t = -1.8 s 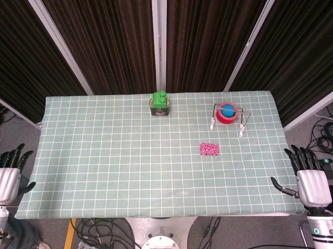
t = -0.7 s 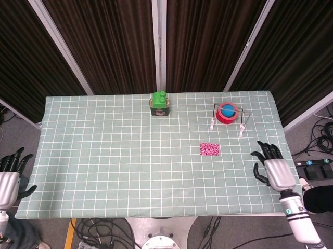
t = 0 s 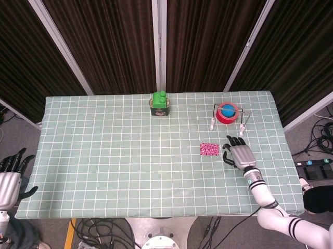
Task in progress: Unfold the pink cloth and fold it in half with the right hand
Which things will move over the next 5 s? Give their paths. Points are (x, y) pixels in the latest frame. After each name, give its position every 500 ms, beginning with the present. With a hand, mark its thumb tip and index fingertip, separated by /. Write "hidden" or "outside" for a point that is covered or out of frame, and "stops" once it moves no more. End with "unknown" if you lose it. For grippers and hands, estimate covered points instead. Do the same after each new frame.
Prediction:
pink patterned card: (209, 149) (209, 149) (197, 151) (188, 151) (188, 151) (188, 152) (188, 153) (188, 153) (183, 152) (179, 151) (178, 151)
pink patterned card: (209, 149) (209, 149) (204, 149) (200, 149) (200, 149) (200, 151) (199, 155) (199, 155) (196, 154) stops
right robot hand: (225, 151)/(223, 148) (216, 151)/(216, 147) (202, 154)/(201, 149) (193, 155)/(192, 150) (202, 151)/(201, 147) (202, 156)/(201, 150) (204, 161)/(203, 155) (204, 159)/(204, 154) (195, 158)/(194, 153) (186, 157)/(185, 150) (198, 155)/(200, 141)

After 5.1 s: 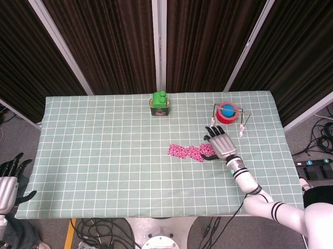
pink patterned card: (209, 149) (209, 149) (209, 149) (209, 149) (210, 149) (213, 144) (213, 141) (190, 151) (177, 150) stops
right robot hand: (201, 155)/(204, 139) (208, 157)/(207, 141) (210, 157)/(207, 141) (210, 156)/(208, 142) (211, 156)/(209, 142) (214, 150)/(212, 136) (214, 148)/(213, 134) (191, 158)/(190, 144) (177, 158)/(177, 144) stops

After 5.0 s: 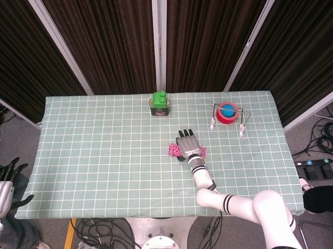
pink patterned card: (197, 151) (197, 151) (197, 151) (197, 151) (197, 151) (197, 151) (198, 149) (186, 150) (177, 151) stops
right robot hand: (177, 158)/(177, 144) (176, 158)/(176, 144) (189, 158)/(189, 142) (196, 158)/(197, 143) (195, 159)/(196, 143) (195, 159)/(197, 144) (196, 155)/(198, 142) (184, 157)/(186, 143) (176, 159)/(176, 144) (179, 156)/(179, 140) (205, 155)/(205, 134)

